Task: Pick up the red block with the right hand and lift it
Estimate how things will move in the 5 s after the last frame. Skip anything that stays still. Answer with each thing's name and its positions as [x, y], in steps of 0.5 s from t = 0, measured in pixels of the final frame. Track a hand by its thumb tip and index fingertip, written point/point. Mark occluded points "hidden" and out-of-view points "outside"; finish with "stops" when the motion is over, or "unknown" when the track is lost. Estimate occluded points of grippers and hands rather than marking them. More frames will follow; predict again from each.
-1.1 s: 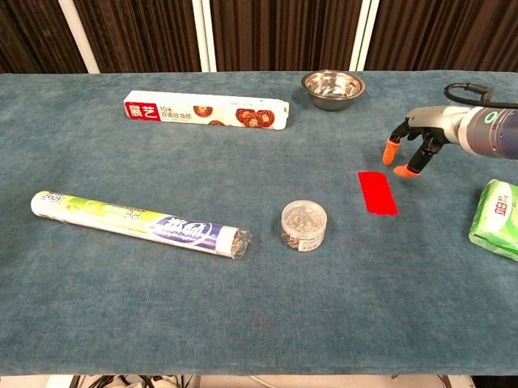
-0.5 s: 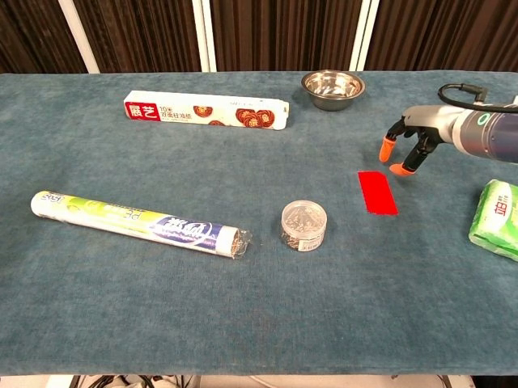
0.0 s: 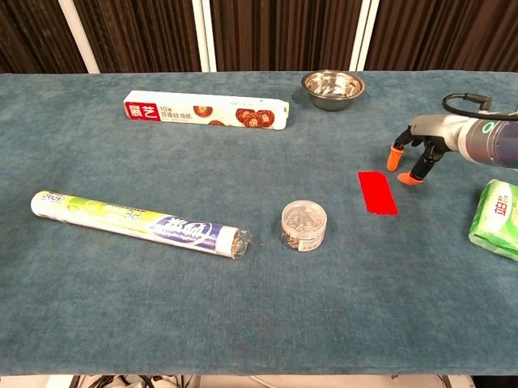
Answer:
flat red block: [377, 192] [377, 192] [377, 192] [377, 192] [377, 192] [377, 192] [377, 192] [376, 192] [362, 177] [332, 128] [315, 86]
right robot hand with orange fingertips: [401, 177]/[391, 168] [393, 179]/[386, 171] [388, 179]/[382, 171] [384, 180]/[377, 173] [383, 179]/[378, 172] [379, 177]/[377, 172] [377, 177]/[377, 172] [373, 179]/[372, 173] [364, 163]/[362, 157] [345, 104]/[343, 98] [329, 57]/[327, 50]

